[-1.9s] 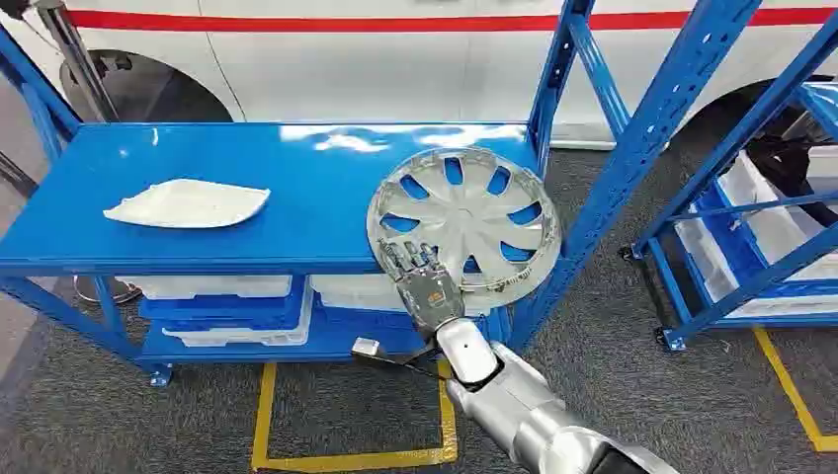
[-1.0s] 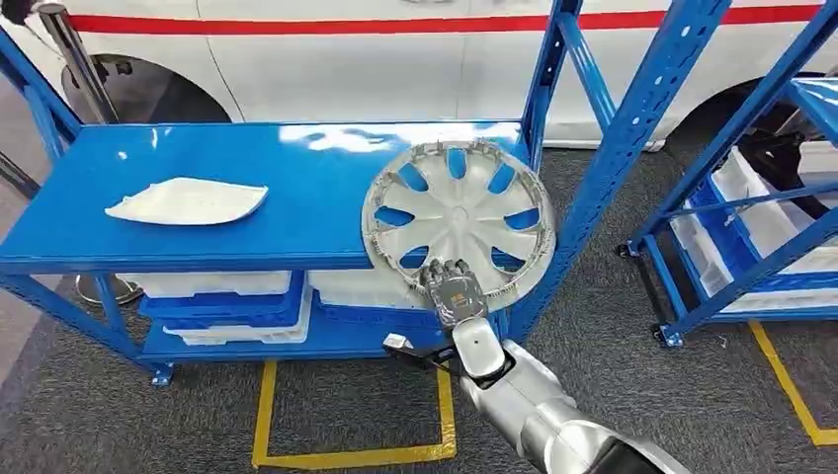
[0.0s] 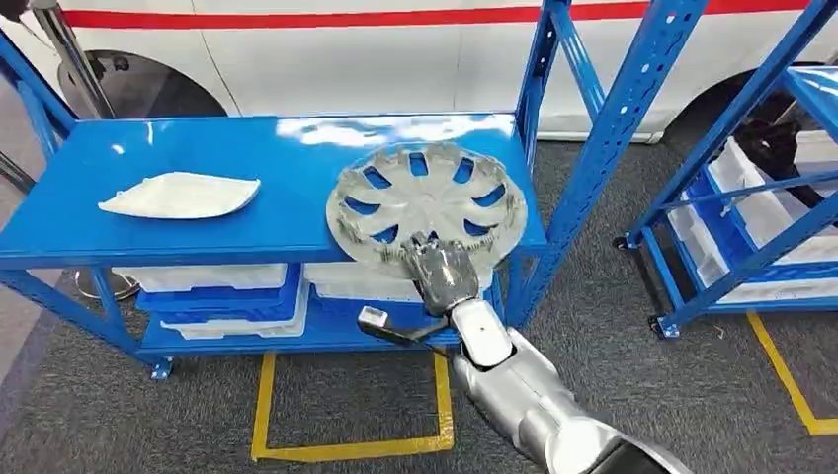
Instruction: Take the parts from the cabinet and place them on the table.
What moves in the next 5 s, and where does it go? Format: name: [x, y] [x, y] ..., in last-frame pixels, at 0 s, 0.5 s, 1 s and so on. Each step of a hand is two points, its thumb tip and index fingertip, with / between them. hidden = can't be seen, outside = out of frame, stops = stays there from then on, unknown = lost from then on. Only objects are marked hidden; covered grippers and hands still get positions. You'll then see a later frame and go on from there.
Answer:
silver wheel hubcap: [427, 210] [389, 131] [397, 128] [372, 172] [389, 187] [398, 179] [405, 177] [414, 173] [421, 176] [421, 180] [428, 191]
right robot hand: [410, 258]/[407, 245] [407, 210]/[435, 164] [428, 211]/[457, 169] [432, 252]/[460, 211] [458, 282]/[491, 251] [466, 279]/[499, 249] [470, 280]/[504, 247] [475, 276]/[511, 246] [477, 277]/[515, 246] [481, 280]/[516, 250] [485, 290]/[521, 261]

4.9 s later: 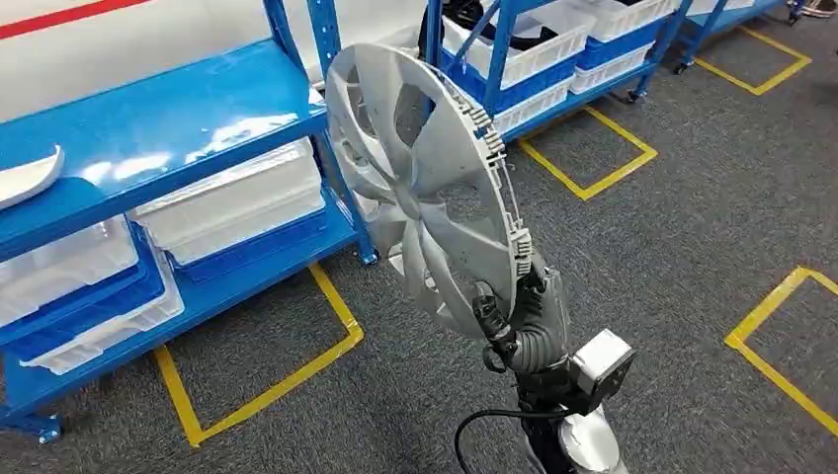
silver wheel hubcap: [426, 190] [439, 193] [452, 196] [462, 193] [458, 187] [454, 196] stops
right robot hand: [483, 288]/[519, 259] [493, 297]/[529, 268] [502, 307]/[540, 276] [510, 309]/[549, 278] stops

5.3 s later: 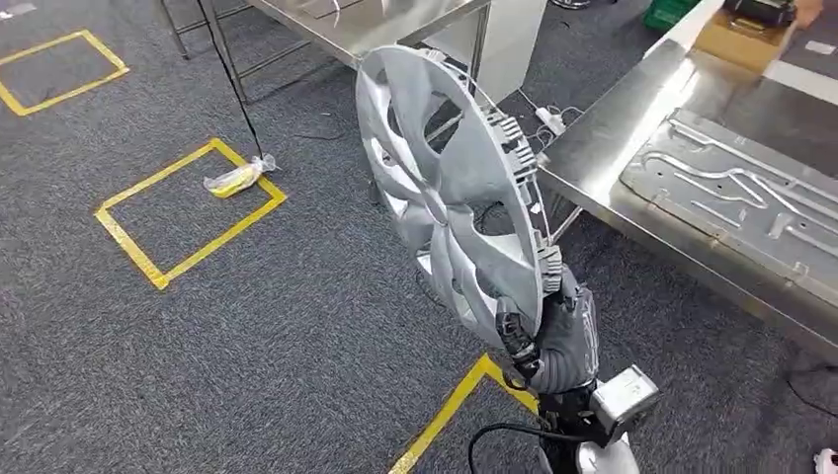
silver wheel hubcap: [456, 195] [465, 190] [462, 193] [467, 190] [467, 191] [457, 195] [463, 181] [462, 166] [483, 156] [513, 159] [579, 147]
right robot hand: [507, 304]/[545, 274] [512, 299]/[550, 268] [509, 302]/[547, 272] [513, 298]/[550, 268] [508, 296]/[546, 266] [503, 300]/[540, 267] [507, 289]/[542, 257] [516, 279]/[551, 241] [534, 266]/[571, 227] [554, 256]/[591, 216] [581, 217]/[606, 180]

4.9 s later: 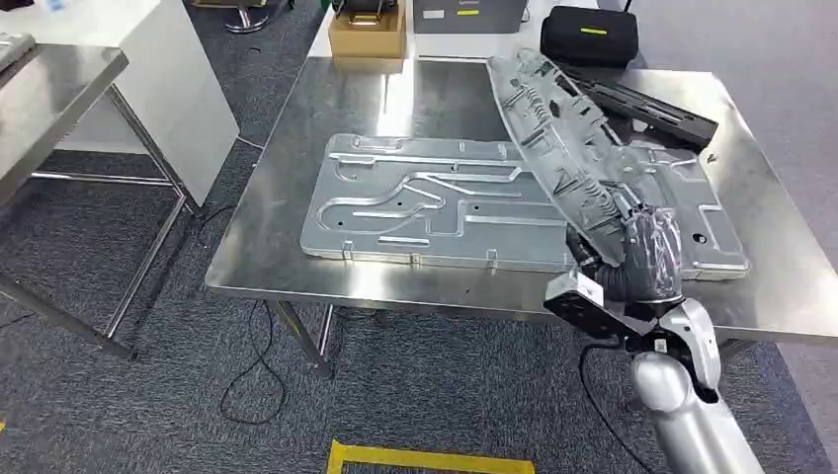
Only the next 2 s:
silver wheel hubcap: [563, 157] [644, 105] [615, 139] [585, 173] [574, 162]
right robot hand: [575, 229]/[609, 190] [605, 168]/[596, 139] [559, 187]/[562, 130] [513, 207]/[528, 120] [609, 145]/[673, 32]

